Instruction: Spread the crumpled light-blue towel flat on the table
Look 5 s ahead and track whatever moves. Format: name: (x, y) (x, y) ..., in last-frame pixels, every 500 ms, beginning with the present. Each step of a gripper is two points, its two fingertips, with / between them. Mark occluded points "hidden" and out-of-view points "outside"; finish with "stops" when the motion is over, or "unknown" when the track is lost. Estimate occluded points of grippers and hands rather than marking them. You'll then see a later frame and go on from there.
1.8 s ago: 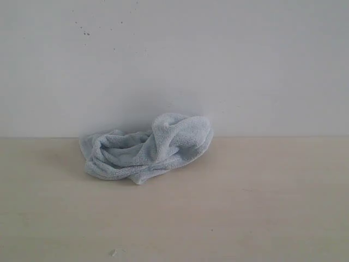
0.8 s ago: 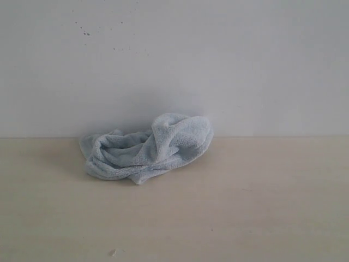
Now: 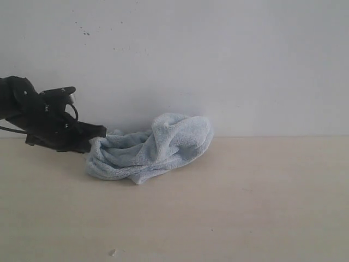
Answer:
light-blue towel: (151, 149) (151, 149) (151, 149) (127, 135) (104, 175) (105, 209) (114, 219) (116, 220) (116, 221) (114, 218) (113, 216)
robot's left gripper: (86, 149)/(88, 149) (91, 151)/(113, 148) (107, 148)/(109, 148) (100, 89)/(102, 89) (77, 77)/(79, 76) (62, 163)/(64, 163) (88, 166)/(89, 166) (90, 170)/(92, 170) (86, 172)/(87, 172) (81, 162)/(83, 162) (77, 156)/(79, 156)
robot's right gripper: outside outside outside outside outside outside outside outside (218, 215)/(219, 215) (200, 147)/(200, 147) (206, 159)/(218, 161)

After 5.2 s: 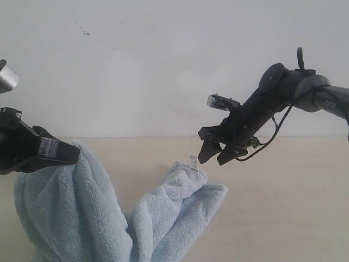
light-blue towel: (113, 216) (128, 222) (165, 235) (202, 248) (190, 254) (180, 258) (180, 258) (180, 258) (184, 258) (180, 258) (179, 257)
robot's left gripper: (77, 156)/(79, 156) (77, 156)/(79, 156) (65, 163)/(67, 163) (9, 252)/(18, 256) (7, 240)/(49, 251) (87, 201)/(116, 215) (106, 195)/(134, 200) (111, 197)/(139, 199) (104, 189)/(108, 191) (96, 202)/(107, 214) (107, 210)/(121, 231)
robot's right gripper: (198, 162)/(217, 165) (175, 179)/(193, 176) (202, 137)/(204, 137) (336, 166)/(338, 165) outside outside (333, 250)/outside outside (312, 234)/(313, 235) outside outside

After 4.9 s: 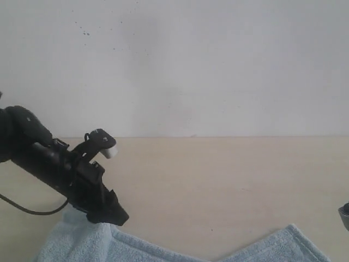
light-blue towel: (180, 258) (177, 257) (213, 255) (249, 253) (278, 251) (278, 251) (278, 252) (279, 253) (282, 241) (280, 238) (279, 242)
robot's left gripper: (110, 201)/(125, 221) (97, 223)/(99, 226) (71, 181)/(73, 183) outside outside (29, 220)/(63, 236) (36, 209)/(72, 218) (39, 209)/(75, 218) (39, 210)/(75, 220) (41, 217)/(75, 227) (44, 217)/(79, 225)
robot's right gripper: outside outside outside outside outside (297, 203)/(324, 196) (284, 242)/(307, 235) (286, 258)/(305, 253) (313, 205)/(313, 205) outside (307, 149)/(340, 143)

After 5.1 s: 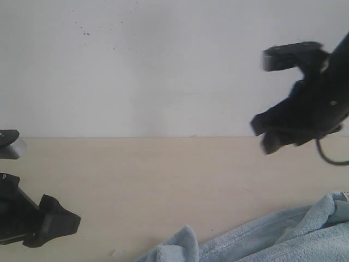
light-blue towel: (278, 243) (278, 243) (278, 243) (290, 241) (294, 240) (294, 240) (292, 241) (291, 241) (288, 241) stops
robot's left gripper: (44, 216)/(79, 224) (11, 205)/(48, 210) (18, 206)/(55, 209) (18, 207)/(55, 209) (18, 207)/(55, 209) (18, 207)/(55, 209) (19, 207)/(56, 208) (61, 207)/(90, 213) (137, 254)/outside (155, 246)/outside outside
robot's right gripper: (262, 152)/(291, 145) outside/(152, 257) outside outside outside outside/(263, 239) (215, 261)/(238, 261) outside (173, 257)/(173, 257) outside outside

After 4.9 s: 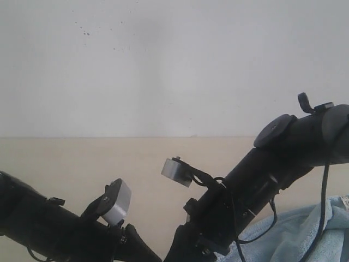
light-blue towel: (286, 241) (286, 241) (286, 241) (269, 243) (257, 243) (248, 243) (245, 243) (207, 227) (208, 227) (209, 228) (210, 228)
robot's left gripper: outside outside outside (114, 249)/(114, 251) (109, 210)/(111, 210) (121, 192)/(123, 192) (111, 195)/(113, 195) (75, 154)/(77, 153) (69, 157)/(71, 157) (50, 173)/(82, 171) (66, 162)/(94, 156)
robot's right gripper: outside outside outside (246, 151)/(262, 159) (338, 214)/outside outside outside outside outside outside (328, 171)/(348, 185)

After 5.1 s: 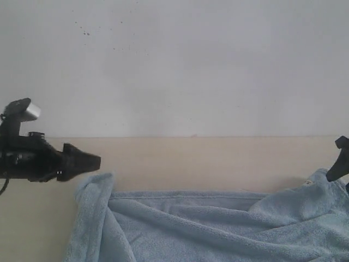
light-blue towel: (210, 228) (210, 228) (210, 228) (210, 228) (210, 228) (210, 228) (210, 228) (210, 228) (207, 225) (183, 164) (177, 221)
robot's left gripper: (77, 161)/(101, 164) (107, 237)/outside outside outside outside (85, 239)/(87, 241) (90, 230)/(92, 232) (90, 230)/(92, 232) (75, 207)/(77, 208) outside outside
robot's right gripper: (326, 179)/(347, 191) (340, 202)/outside outside outside outside outside outside outside outside outside outside

